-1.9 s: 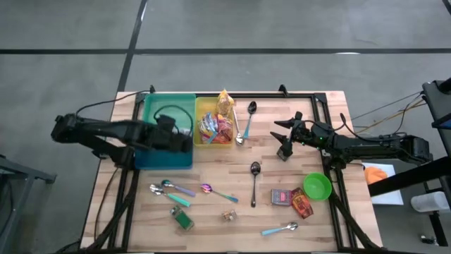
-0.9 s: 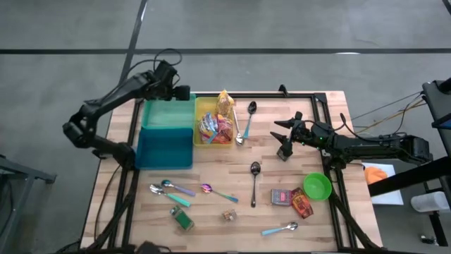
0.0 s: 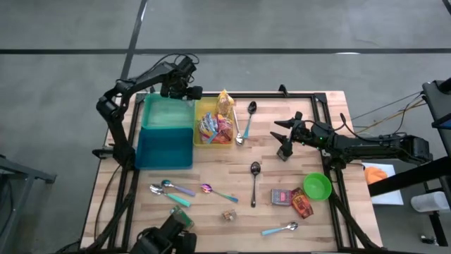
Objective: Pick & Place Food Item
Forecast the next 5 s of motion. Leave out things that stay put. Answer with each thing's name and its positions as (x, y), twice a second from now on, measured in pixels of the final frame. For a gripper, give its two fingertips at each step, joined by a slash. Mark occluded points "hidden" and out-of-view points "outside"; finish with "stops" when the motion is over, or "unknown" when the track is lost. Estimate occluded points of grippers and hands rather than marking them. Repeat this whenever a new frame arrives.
robot's left gripper: (182, 99)/(190, 100) (181, 104)/(189, 104) (181, 104)/(189, 105) (180, 103)/(191, 104) (178, 96)/(189, 97) (181, 102)/(192, 107) (186, 127)/(195, 137) (188, 162)/(192, 176) (180, 192)/(178, 208) (180, 200)/(176, 215) (173, 208)/(168, 222)

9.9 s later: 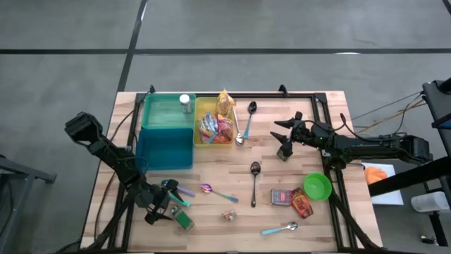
green spice bottle: (182, 218) (182, 218) (182, 218) (183, 218) (184, 217) (184, 217) (184, 217) (185, 217) (187, 212) (188, 204) (190, 199)
robot's left gripper: (183, 203)/(172, 220) (183, 202)/(172, 220) (183, 202)/(172, 220) (181, 206)/(174, 216) (181, 206)/(175, 215) (181, 206)/(175, 215) (181, 206)/(175, 214) (182, 205)/(176, 214) (182, 203)/(177, 212) (181, 196)/(177, 205) (184, 190)/(180, 199)

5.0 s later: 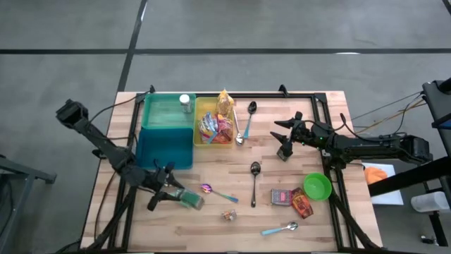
robot's left gripper: (184, 190)/(180, 199) (186, 190)/(183, 199) (185, 196)/(184, 206) (183, 194)/(186, 201) (182, 198)/(188, 201) (179, 202)/(189, 202) (181, 199)/(191, 197) (185, 205)/(195, 205) (177, 203)/(188, 202) (181, 191)/(192, 188) (180, 192)/(193, 190)

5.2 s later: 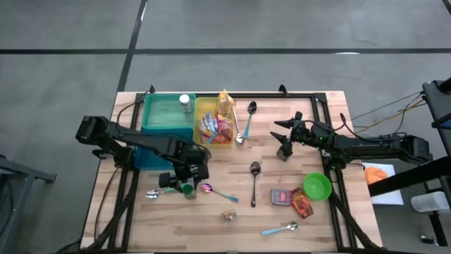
robot's left gripper: (182, 192)/(195, 190) (183, 192)/(196, 190) (183, 192)/(196, 190) (183, 193)/(196, 190) (184, 193)/(196, 190) (184, 193)/(197, 190) (184, 193)/(197, 190) (183, 193)/(202, 189) (186, 194)/(203, 191) (188, 190)/(205, 185) (182, 181)/(198, 176)

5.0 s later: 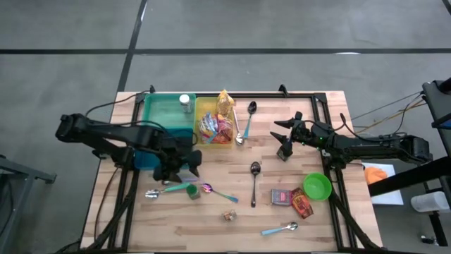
robot's left gripper: (182, 181)/(198, 176) (176, 184)/(193, 180) (182, 173)/(196, 170) (197, 171)/(208, 170) (195, 189)/(207, 182) (187, 200)/(203, 193) (188, 198)/(203, 191) (188, 194)/(203, 185) (187, 195)/(203, 188) (188, 198)/(203, 191) (190, 197)/(200, 192)

